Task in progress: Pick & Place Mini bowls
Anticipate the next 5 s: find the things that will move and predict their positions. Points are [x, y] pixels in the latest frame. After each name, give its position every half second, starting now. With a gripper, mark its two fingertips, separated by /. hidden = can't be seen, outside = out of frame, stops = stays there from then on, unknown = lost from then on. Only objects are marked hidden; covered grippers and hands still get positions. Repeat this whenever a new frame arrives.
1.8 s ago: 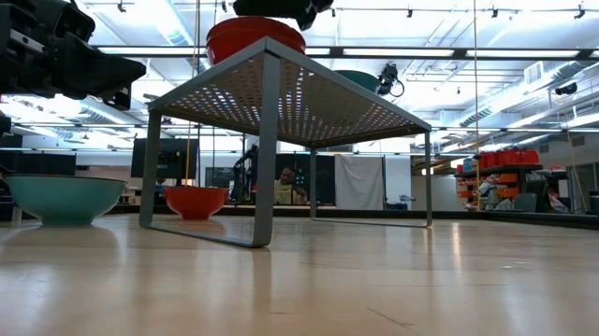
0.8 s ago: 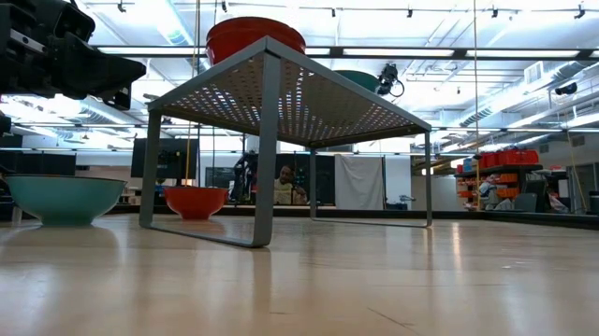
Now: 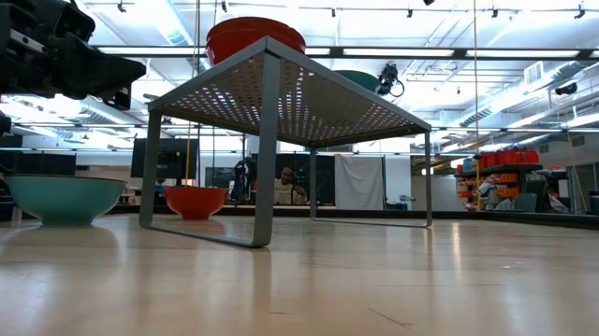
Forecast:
robot's right gripper: outside [427, 15]/[427, 15] outside outside outside outside outside outside outside outside outside

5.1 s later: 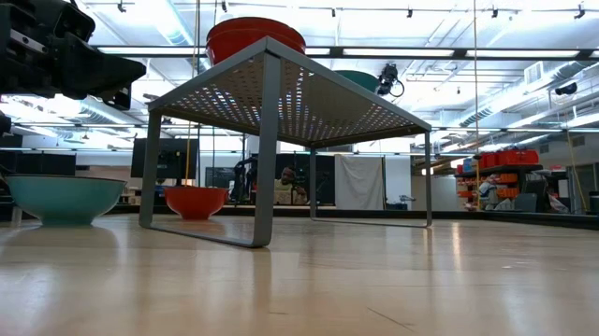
robot's left gripper: [143, 69]/[140, 67] [143, 69]/[140, 67] [143, 69]/[140, 67] [143, 69]/[140, 67] [143, 69]/[140, 67] [143, 69]/[140, 67] [143, 69]/[140, 67] [143, 66]/[140, 64] [143, 30]/[140, 27] [142, 1]/outside outside

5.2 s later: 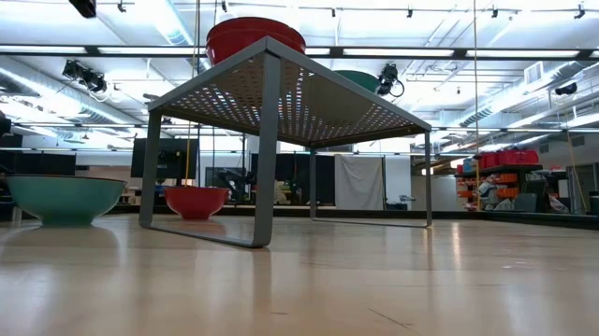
robot's left gripper: outside outside outside outside outside outside outside outside outside [211, 10]/outside [188, 40]/[198, 31]

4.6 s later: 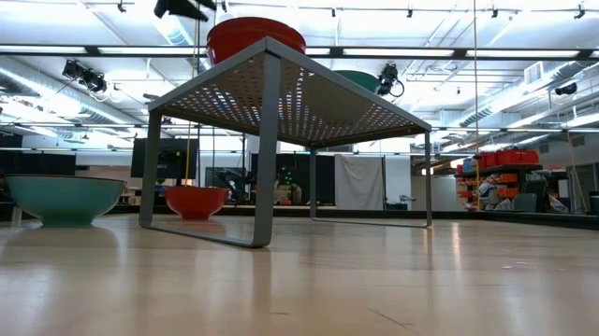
robot's left gripper: [207, 17]/[215, 7] [185, 42]/[195, 33] [178, 61]/[189, 52] [169, 64]/[179, 55] [165, 54]/[172, 42] [159, 41]/[159, 23] [140, 5]/outside outside outside outside outside

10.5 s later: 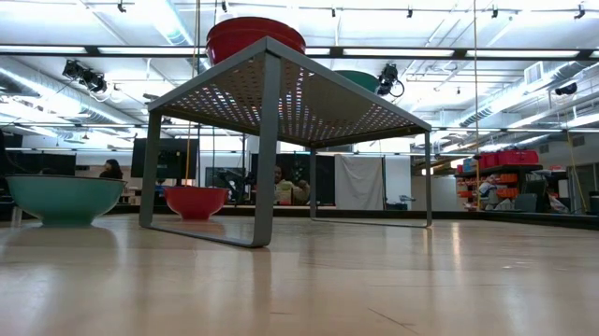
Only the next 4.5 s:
robot's left gripper: outside outside outside outside outside outside outside outside [317, 11]/[317, 10] [322, 25]/[323, 24]

